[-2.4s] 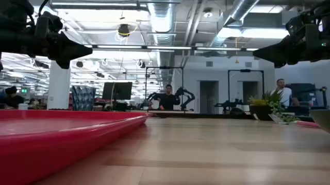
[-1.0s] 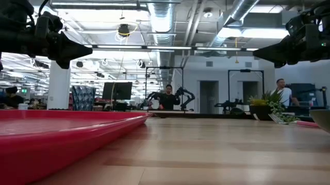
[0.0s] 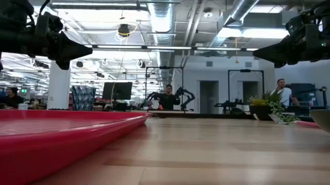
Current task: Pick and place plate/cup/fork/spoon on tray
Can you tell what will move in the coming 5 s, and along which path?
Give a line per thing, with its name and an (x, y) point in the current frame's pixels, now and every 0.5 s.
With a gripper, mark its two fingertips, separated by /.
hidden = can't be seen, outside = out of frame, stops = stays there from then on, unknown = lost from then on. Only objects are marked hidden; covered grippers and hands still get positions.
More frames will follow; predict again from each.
red plastic tray: (54, 135) (54, 135) (54, 135) (54, 135) (54, 135) (54, 135) (68, 133) (122, 123) (154, 110) (154, 105) (137, 102)
robot's left gripper: (92, 53)/(92, 53) (96, 36)/(96, 36) (93, 71)/(93, 71) (105, 94)/(102, 92) (115, 113)/(110, 112) (101, 120)/(97, 119) (104, 114)/(103, 114) (118, 100)/(118, 99) (119, 84)/(120, 84) (110, 75)/(111, 75) (96, 73)/(96, 73)

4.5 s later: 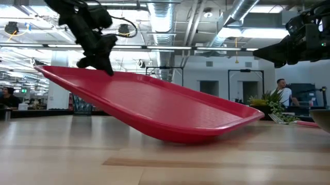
red plastic tray: (154, 105) (137, 102) (147, 109) (157, 117) (166, 124) (169, 129) (172, 133) (173, 135) (171, 133) (168, 129) (166, 128)
robot's left gripper: (110, 75)/(111, 75) (96, 73)/(96, 73) (94, 74)/(95, 74) (91, 90)/(92, 90) (81, 108)/(83, 108) (74, 111)/(79, 112) (71, 114)/(73, 114) (71, 114)/(73, 114) (70, 114)/(71, 115) (67, 115)/(68, 115) (66, 115)/(68, 115)
robot's right gripper: (253, 54)/(253, 55) (253, 54)/(253, 55) (253, 51)/(253, 51) (250, 61)/(249, 61) (249, 65)/(249, 66) (250, 65)/(250, 66) (254, 74)/(254, 75) (242, 114)/(242, 114) (236, 122)/(236, 122) (231, 119)/(231, 119) (221, 114)/(221, 114)

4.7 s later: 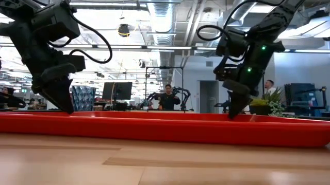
robot's left gripper: (67, 115)/(68, 115) (64, 115)/(66, 115) (62, 114)/(64, 114) (71, 96)/(72, 97) (83, 94)/(83, 94) (77, 104)/(77, 104) (78, 105)/(78, 105) (89, 94)/(89, 94) (120, 60)/(120, 60) stops
robot's right gripper: (227, 117)/(227, 117) (219, 113)/(219, 113) (235, 98)/(235, 98) (228, 121)/(228, 121) (224, 120)/(225, 120) (225, 121)/(225, 121) (226, 121)/(226, 121) (218, 91)/(218, 91) (233, 88)/(233, 88) (240, 90)/(240, 90) (282, 102)/(284, 103)

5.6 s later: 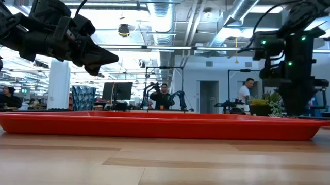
fork with pink handle: (299, 122) (299, 122) (285, 118) (263, 84) (246, 102) (244, 121) stops
robot's right gripper: (290, 116)/(297, 116) (294, 127)/(300, 126) (281, 119)/(283, 120) (246, 84)/(249, 85) (233, 107)/(237, 107) (237, 122)/(241, 122) (239, 122)/(242, 122) (237, 122)/(244, 122) (240, 125)/(247, 125) (240, 125)/(249, 125) (233, 121)/(248, 122)

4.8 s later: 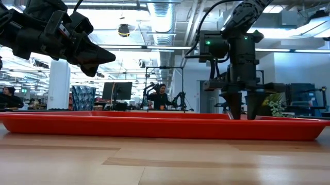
robot's left gripper: (115, 58)/(115, 58) (115, 58)/(115, 58) (114, 79)/(114, 79) (114, 100)/(114, 100) (118, 114)/(118, 114) (115, 118)/(115, 118) (119, 92)/(119, 92) (107, 64)/(107, 64) (105, 65)/(105, 65) stops
robot's right gripper: (238, 125)/(252, 125) (234, 120)/(248, 121) (230, 101)/(240, 101) (175, 76)/(175, 76) (160, 59)/(161, 59) (159, 58)/(160, 58) (144, 50)/(144, 50) (158, 76)/(158, 77) (182, 96)/(182, 96) (174, 107)/(174, 106) (174, 113)/(174, 113)

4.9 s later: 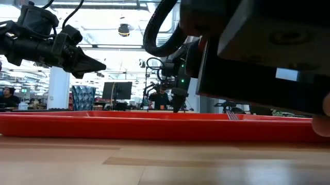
robot's right gripper: (174, 113)/(174, 113) (179, 114)/(178, 114) (185, 118)/(184, 118) (183, 119)/(183, 119) (191, 120)/(192, 120) (206, 115)/(207, 115) (212, 118)/(213, 118) (203, 102)/(208, 103) (205, 117)/(210, 117) (206, 117)/(209, 117) (207, 119)/(210, 119)

